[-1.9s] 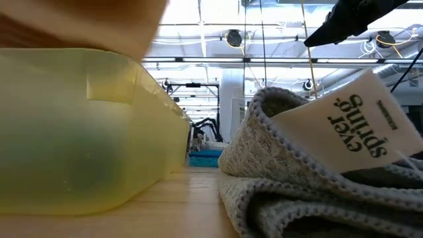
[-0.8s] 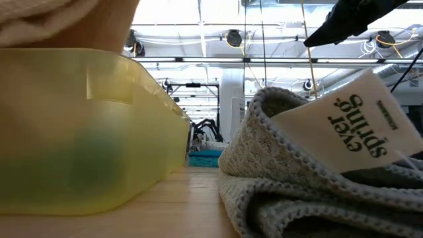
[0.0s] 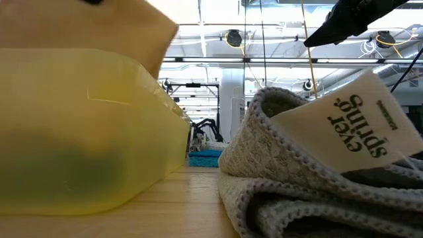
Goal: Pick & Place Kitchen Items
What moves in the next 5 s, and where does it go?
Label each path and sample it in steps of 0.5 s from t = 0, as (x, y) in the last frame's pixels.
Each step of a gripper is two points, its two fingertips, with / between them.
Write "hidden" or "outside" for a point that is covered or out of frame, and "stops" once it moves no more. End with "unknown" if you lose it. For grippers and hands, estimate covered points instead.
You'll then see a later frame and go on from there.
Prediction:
orange cloth: (76, 63) (89, 86) (79, 106) hidden hidden hidden hidden hidden hidden hidden hidden
robot's left gripper: outside (129, 44)/(129, 43) (131, 67)/(130, 63) (131, 71)/(129, 66) (131, 54)/(132, 44) (110, 109)/(112, 107) (109, 124)/(110, 119) (123, 87)/(120, 72) (116, 137)/(109, 130) (139, 66)/(132, 42) outside

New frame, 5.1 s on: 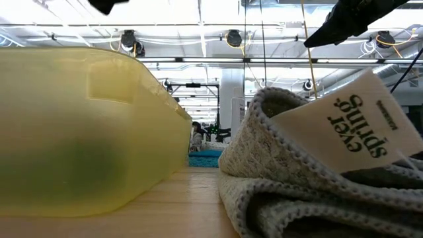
robot's left gripper: outside (121, 18)/(107, 2) (113, 34)/(100, 22) (117, 58)/(105, 46) (118, 65)/(109, 51) (118, 63)/(109, 49) (119, 60)/(109, 47) stops
robot's right gripper: (307, 41)/(307, 42) (301, 42)/(301, 43) (300, 44)/(300, 44) (290, 33)/(290, 33) (289, 36)/(289, 36) (288, 36)/(288, 36) (287, 36)/(286, 37) (276, 93)/(278, 95) (281, 124)/(291, 132) (273, 138)/(284, 148) (272, 141)/(278, 148)

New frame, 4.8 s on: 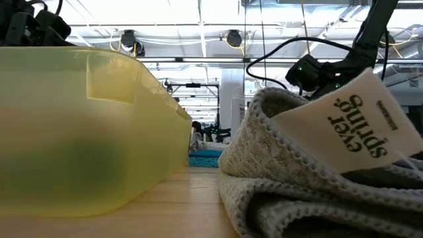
white waffle-weave cloth: (237, 146) (237, 146) (247, 134) (268, 107) (278, 90) (278, 84) (284, 79) (291, 74) (233, 56) (182, 20) (160, 23)
robot's right gripper: (270, 139)/(279, 149) (272, 142)/(274, 144) (274, 114)/(274, 114) (286, 72)/(286, 72) (290, 47)/(290, 47) (292, 44)/(292, 44) (283, 35)/(283, 35) (286, 38)/(286, 38) (245, 9)/(245, 9) outside outside

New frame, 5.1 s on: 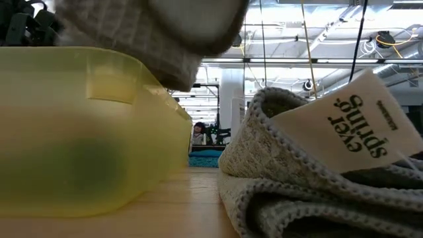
white waffle-weave cloth: (155, 23) (112, 33) (89, 40) (89, 45) (76, 40) (118, 28) (210, 13) (226, 17) (175, 36) (239, 51) (330, 56)
robot's left gripper: (119, 58)/(109, 46) (119, 58)/(109, 46) (119, 58)/(109, 46) (119, 58)/(109, 46) (119, 58)/(109, 46) (119, 58)/(109, 46) (119, 58)/(109, 46) (119, 58)/(109, 46) (119, 58)/(109, 46) (119, 58)/(109, 46) (119, 37)/(109, 22)
robot's right gripper: outside outside (143, 27)/(143, 27) (143, 38)/(143, 39) outside outside outside outside outside outside (343, 19)/(343, 19)

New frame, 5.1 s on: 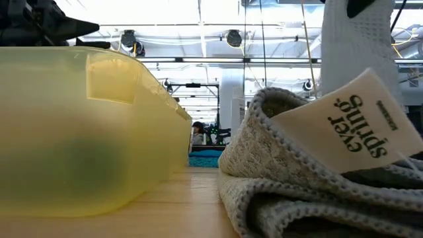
white waffle-weave cloth: (359, 56) (338, 59) (336, 54) (334, 51) (332, 50) (315, 47) (312, 46) (300, 53) (268, 55) (256, 20) (255, 11)
robot's left gripper: (119, 35)/(109, 18) (121, 39)/(113, 19) (142, 1)/outside outside outside outside outside outside outside outside outside
robot's right gripper: (347, 15)/(347, 15) (337, 17)/(337, 17) (334, 10)/(334, 11) (331, 8)/(331, 8) (331, 8)/(331, 8) outside outside (316, 3)/(315, 4) outside/(325, 0) (321, 5)/(307, 13) outside/(292, 5)

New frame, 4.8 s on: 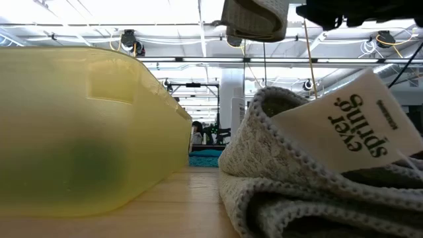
white waffle-weave cloth: (255, 11) (256, 11) (256, 10) (256, 11) (256, 13) (255, 17) (254, 20) (252, 20) (247, 9) (245, 5) (242, 10)
robot's right gripper: outside/(297, 8) outside/(281, 0) outside outside outside outside (253, 5)/(253, 5) (249, 9)/(249, 9) outside outside outside

